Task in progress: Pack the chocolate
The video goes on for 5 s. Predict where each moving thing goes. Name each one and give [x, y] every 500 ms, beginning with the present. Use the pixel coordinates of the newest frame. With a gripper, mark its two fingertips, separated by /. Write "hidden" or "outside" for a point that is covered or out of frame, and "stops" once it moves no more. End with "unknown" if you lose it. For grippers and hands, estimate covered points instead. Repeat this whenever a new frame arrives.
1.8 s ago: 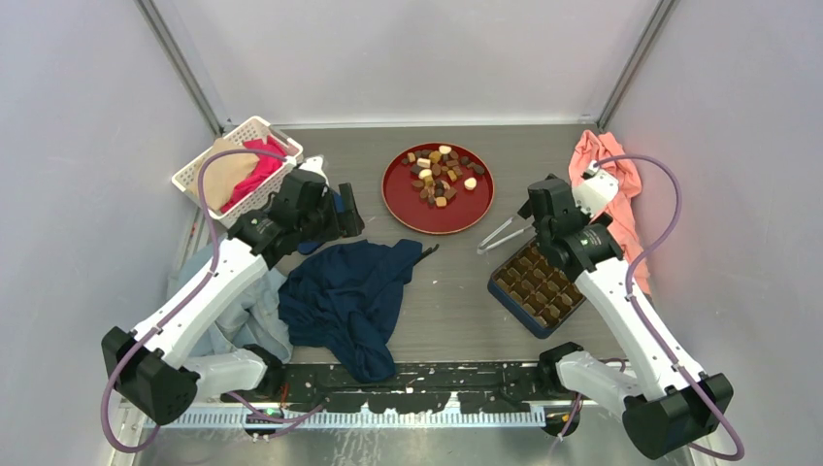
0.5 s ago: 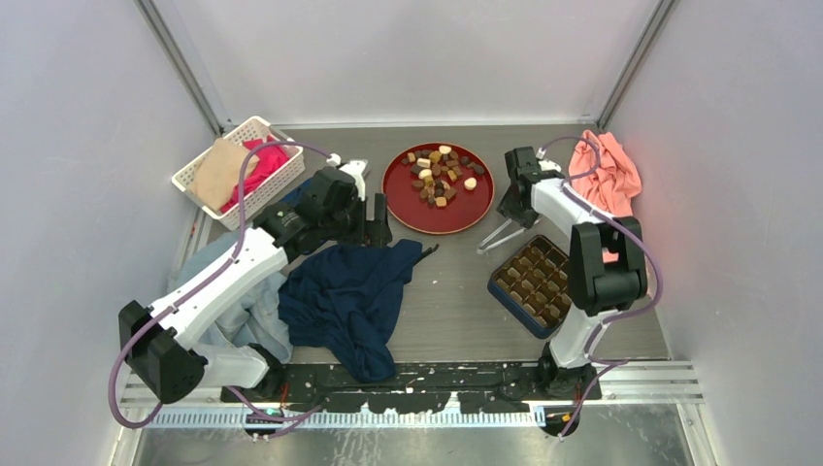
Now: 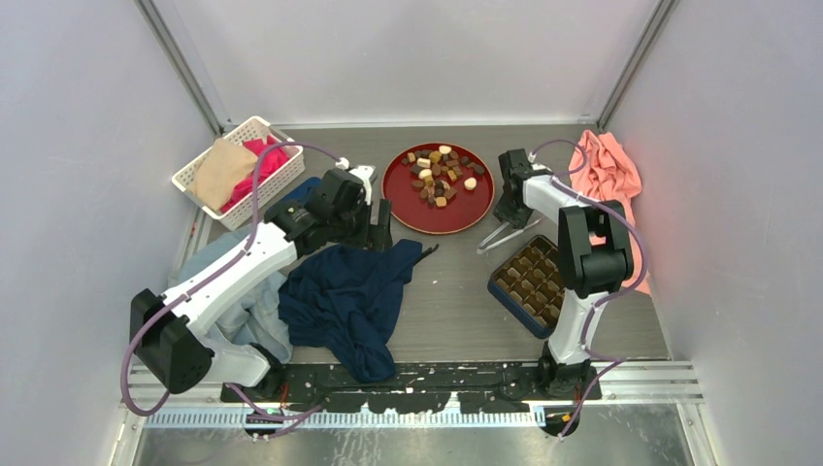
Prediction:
metal tongs: [505, 236] [508, 230] [509, 225] [487, 259] [465, 294] [463, 308] [463, 313] stops
robot's left gripper: [358, 237]/[391, 242] [357, 238]/[390, 243] [356, 235]/[389, 241] [334, 226]/[369, 228] [314, 223]/[348, 222] [315, 228]/[349, 227] [316, 229]/[350, 228] [318, 231]/[351, 229] [319, 231]/[352, 230] stops
robot's right gripper: [505, 220]/[515, 226] [506, 220]/[509, 222] [508, 211]/[508, 211] [454, 209]/[454, 209] [449, 272]/[449, 272] [444, 291]/[460, 289] [439, 272]/[477, 273] [452, 295]/[484, 299] [448, 291]/[472, 293] stops

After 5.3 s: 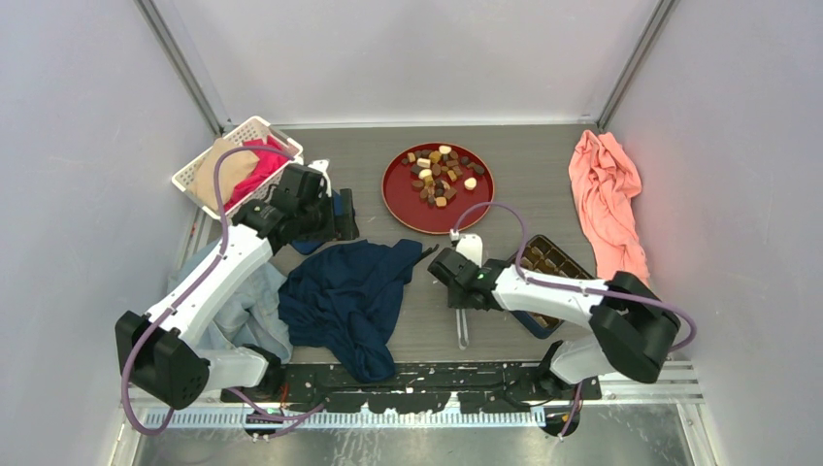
metal tongs: [460, 317] [445, 303] [451, 307] [457, 311] [460, 313] [455, 309] [461, 297] [463, 255] [464, 233] [472, 209] [472, 214]
robot's right gripper: [456, 298]/[462, 297] [432, 279]/[439, 277] [455, 296]/[465, 294] [440, 294]/[471, 290] [444, 301]/[469, 298] [444, 294]/[453, 293] [452, 276]/[460, 275] [455, 242]/[466, 241] [456, 224]/[469, 224] [464, 204]/[479, 205] [467, 210]/[483, 211]

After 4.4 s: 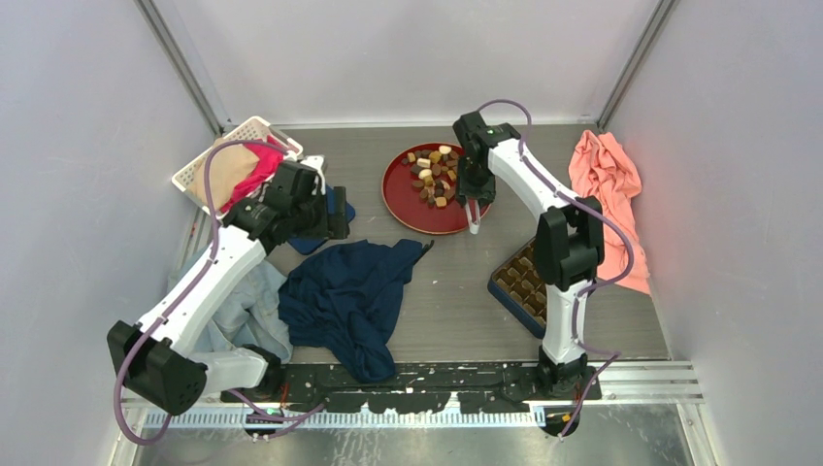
metal tongs: [472, 209] [472, 213] [472, 218] [472, 220] [472, 216] [478, 217] [499, 242] [526, 280] [529, 290] stops
robot's left gripper: [314, 229]/[348, 229] [320, 228]/[353, 227] [325, 225]/[358, 224] [332, 220]/[364, 218] [338, 219]/[369, 218] [343, 220]/[374, 219] [353, 216]/[383, 215] [360, 210]/[390, 208] stops
robot's right gripper: [464, 206]/[478, 207] [467, 209]/[483, 209] [464, 213]/[481, 214] [465, 216]/[482, 217] [466, 212]/[479, 212] [469, 201]/[483, 202] [490, 227]/[506, 230] [524, 268]/[540, 273] [525, 275]/[540, 280] stops

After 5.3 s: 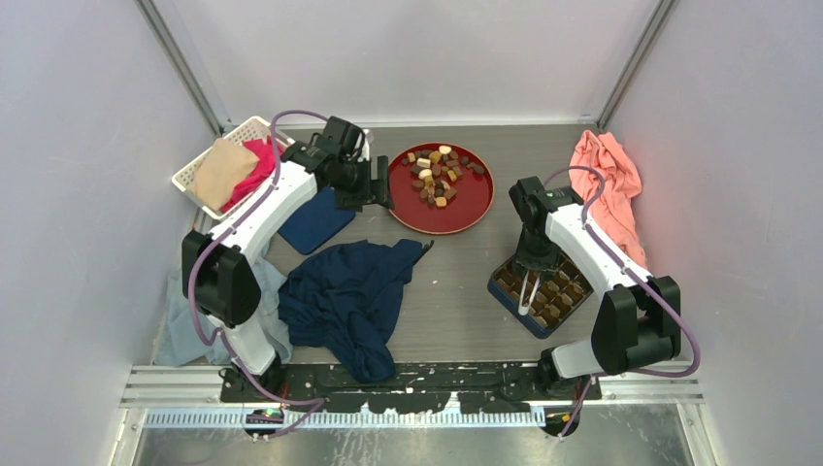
metal tongs: [530, 287] [517, 270] [504, 252] [490, 237] [472, 230] [460, 223] [459, 218] [461, 221] stops
robot's right gripper: [527, 277]/[542, 281] [525, 274]/[542, 278] [524, 251]/[533, 253] [473, 232]/[481, 233] [459, 233]/[470, 234] [450, 224]/[464, 225] [448, 216]/[466, 218] [456, 214]/[473, 216] [455, 211]/[474, 213] [445, 216]/[473, 218] [445, 217]/[470, 219]

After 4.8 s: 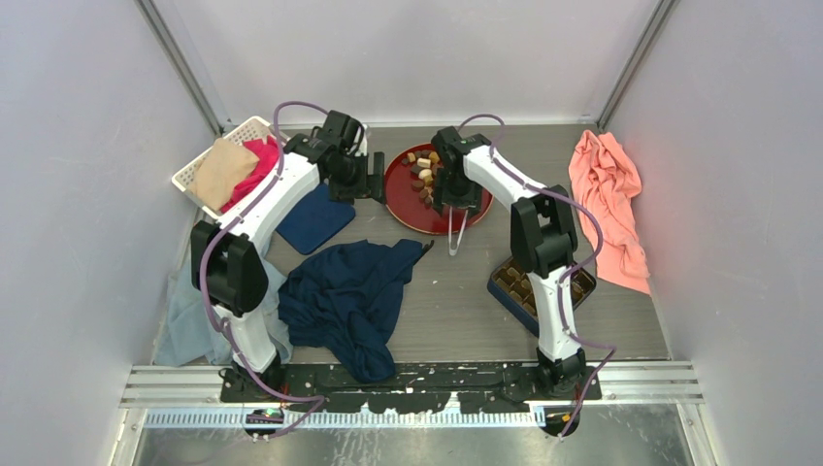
metal tongs: [458, 227] [458, 227] [461, 225] [464, 223] [467, 221] [468, 222] [483, 239] [506, 270] [518, 290] stops
robot's right gripper: [444, 215]/[468, 218] [446, 217]/[470, 220] [451, 217]/[469, 219] [458, 217]/[472, 218] [459, 214]/[474, 215] [457, 216]/[472, 217] [468, 223]/[485, 224] [507, 253]/[525, 259] [514, 283]/[532, 290] stops

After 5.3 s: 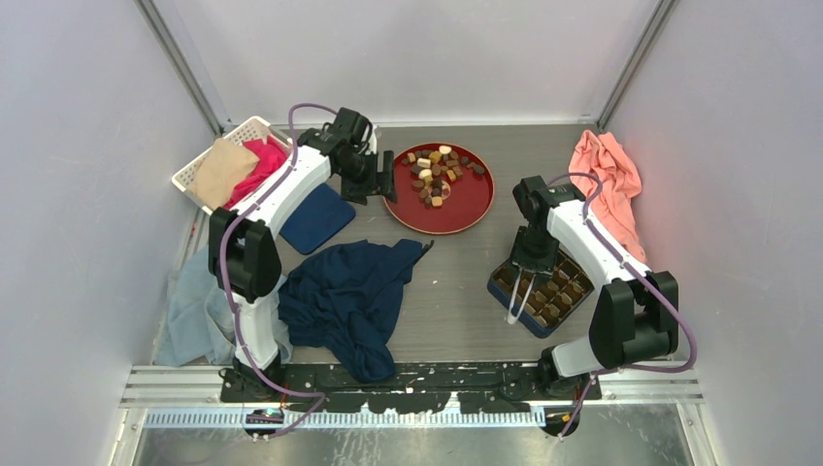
metal tongs: [521, 295] [522, 295] [516, 274] [463, 241] [454, 239] [447, 237] [446, 238] [446, 239] [445, 241] [450, 241] [454, 242]
robot's left gripper: [368, 203]/[396, 200] [369, 203]/[396, 200] [369, 203]/[397, 200] [360, 207]/[388, 204] [351, 208]/[379, 202] stops
robot's right gripper: [516, 282]/[533, 288] [518, 284]/[534, 288] [516, 260]/[525, 263] [454, 232]/[465, 233] [440, 230]/[457, 230] [437, 235]/[454, 235] [436, 232]/[453, 232] [437, 232]/[453, 232] [437, 235]/[452, 234] [442, 235]/[455, 234] [448, 232]/[462, 230]

